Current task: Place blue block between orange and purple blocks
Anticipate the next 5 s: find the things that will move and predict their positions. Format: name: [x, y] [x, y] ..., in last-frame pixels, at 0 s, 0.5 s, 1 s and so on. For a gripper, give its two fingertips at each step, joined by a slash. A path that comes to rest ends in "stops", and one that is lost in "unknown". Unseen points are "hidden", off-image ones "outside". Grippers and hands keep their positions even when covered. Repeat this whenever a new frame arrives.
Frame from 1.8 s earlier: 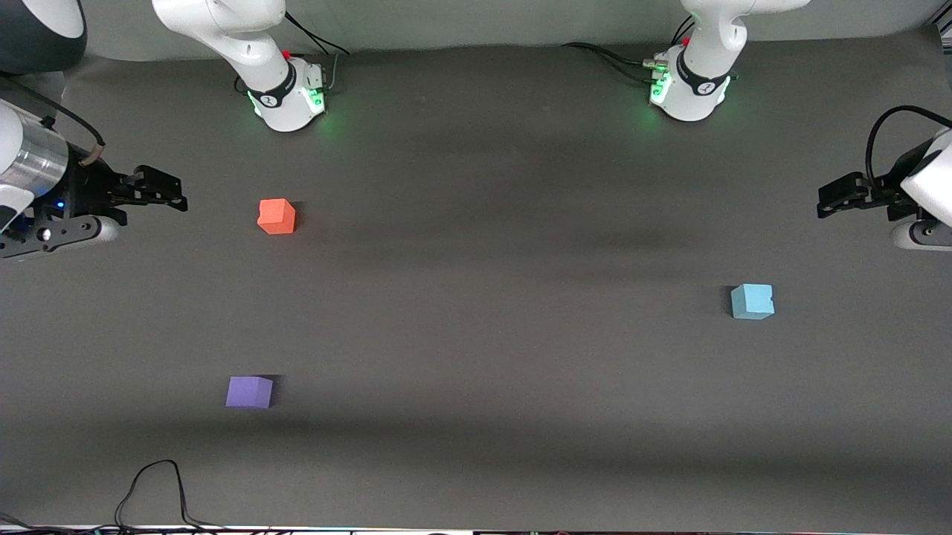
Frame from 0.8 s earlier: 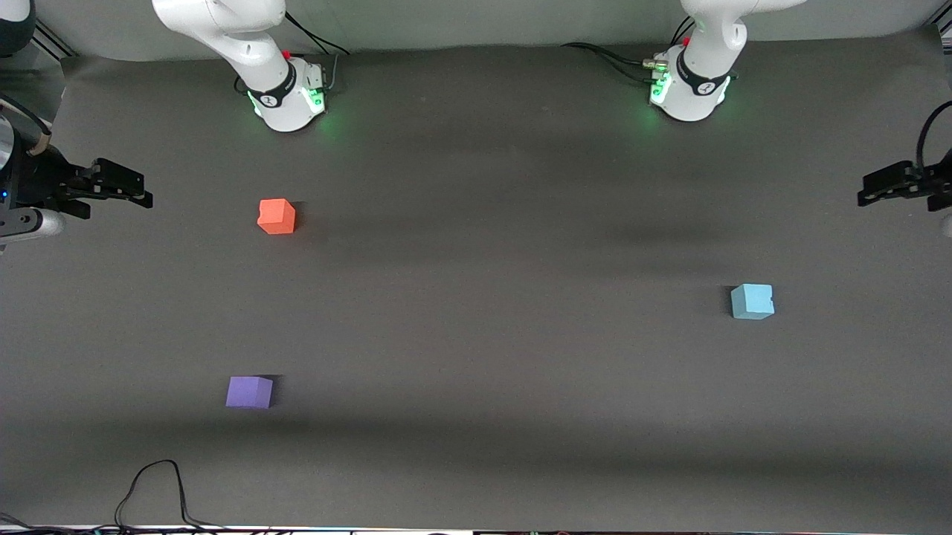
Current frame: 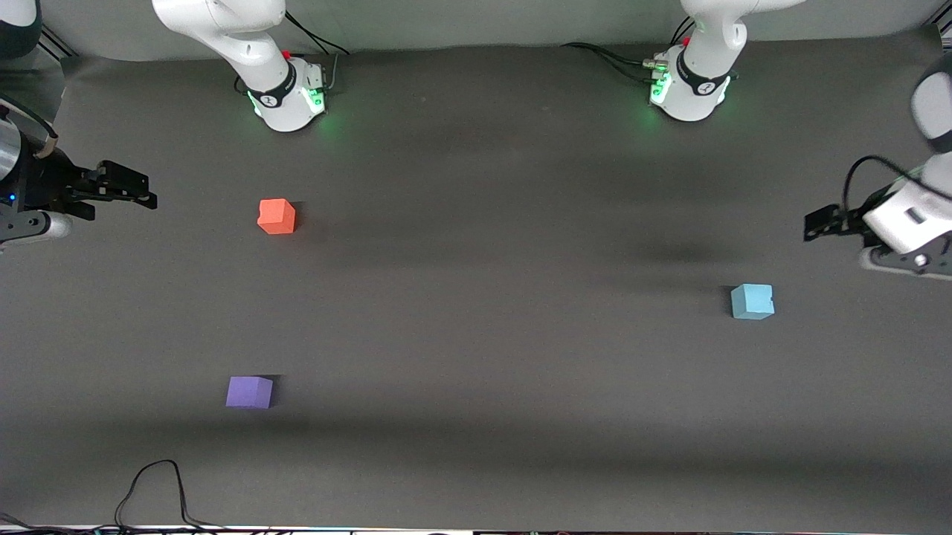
light blue block: [753, 302] [753, 302] [753, 302] [753, 303] [764, 297] [720, 282] [617, 270] [553, 270] [490, 270] [463, 270] [463, 270]
robot's left gripper: [810, 234]/[866, 241] [762, 277]/[808, 283] [738, 295]/[780, 302] [736, 303]/[768, 308] [753, 306]/[778, 310] [724, 284]/[753, 285] [554, 260]/[581, 257] [460, 265]/[483, 264] [451, 273]/[472, 272] [453, 280]/[493, 277] [537, 290]/[586, 286]
robot's right gripper: [97, 214]/[154, 203] [100, 214]/[157, 203] [102, 214]/[159, 203] [104, 216]/[161, 205] [111, 216]/[161, 207] [139, 214]/[145, 213] [124, 215]/[156, 209] [118, 214]/[173, 204] [181, 221]/[232, 209] [276, 195]/[327, 184] [352, 166]/[404, 156]

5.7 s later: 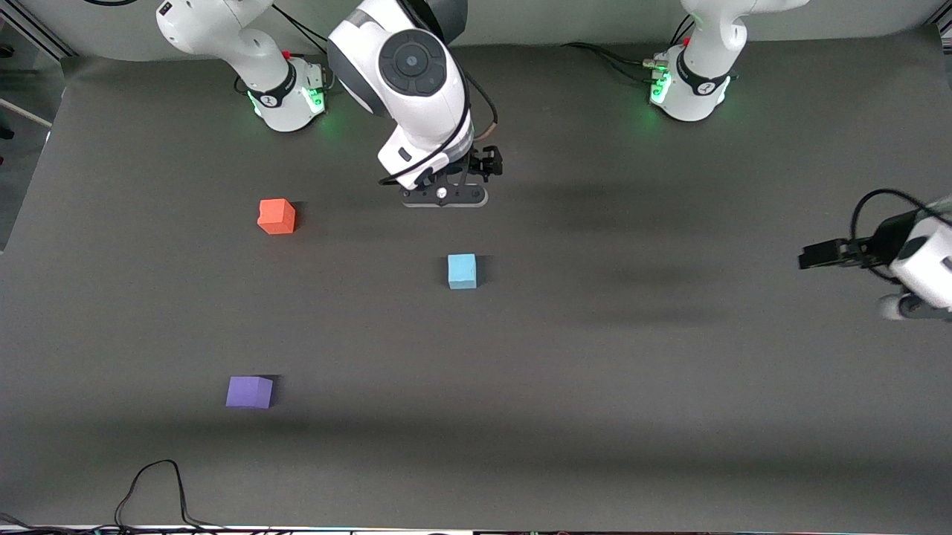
light blue block: [463, 270] [463, 270] [463, 270] [463, 270] [463, 270] [462, 271] [458, 271] [448, 266] [411, 242] [343, 211] [252, 211]
robot's left gripper: [801, 263]/[857, 262] [833, 235]/[897, 235] [828, 226]/[893, 228] [820, 219]/[885, 221] stops
robot's right gripper: [434, 177]/[483, 177] [434, 212]/[478, 210] [439, 240]/[480, 236] [439, 262]/[478, 259] [433, 275]/[471, 272] [433, 275]/[471, 274] [442, 274]/[467, 276] [438, 274]/[460, 277] [403, 243]/[430, 246] [331, 211]/[362, 210] [229, 212]/[257, 208]

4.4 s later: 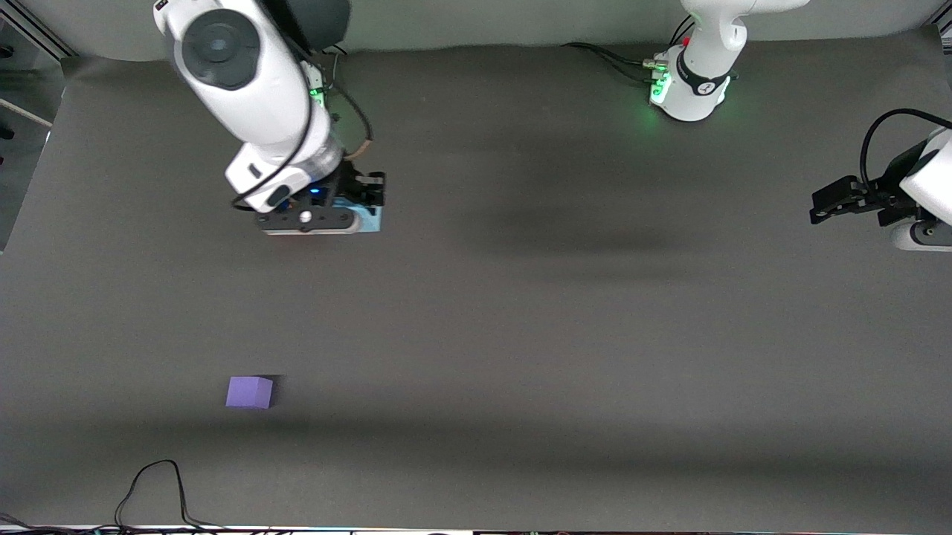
light blue block: [357, 211] [262, 213] [190, 204] [215, 236] [240, 269] [252, 286] [255, 293] [260, 299] stops
robot's right gripper: [343, 211]/[373, 210] [245, 213]/[274, 209] [179, 209]/[205, 205] [206, 241]/[229, 239] [227, 276]/[249, 274] [244, 292]/[263, 290] [246, 296]/[265, 293] [247, 303]/[268, 301] [244, 310]/[279, 307] [223, 306]/[260, 298] [177, 285]/[221, 274]

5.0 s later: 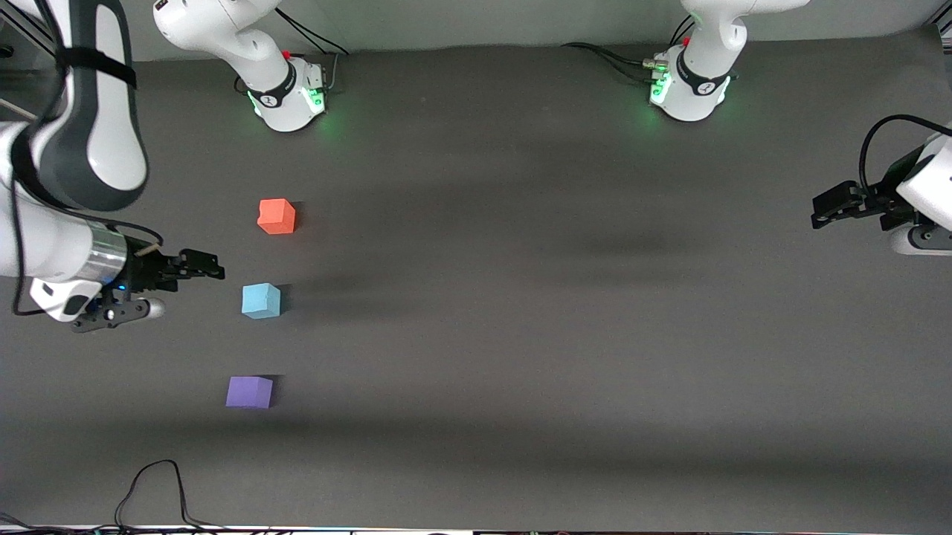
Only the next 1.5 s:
robot's right gripper: [177, 285]/[221, 274] [141, 268]/[190, 254] [137, 246]/[187, 232] [151, 227]/[200, 215]

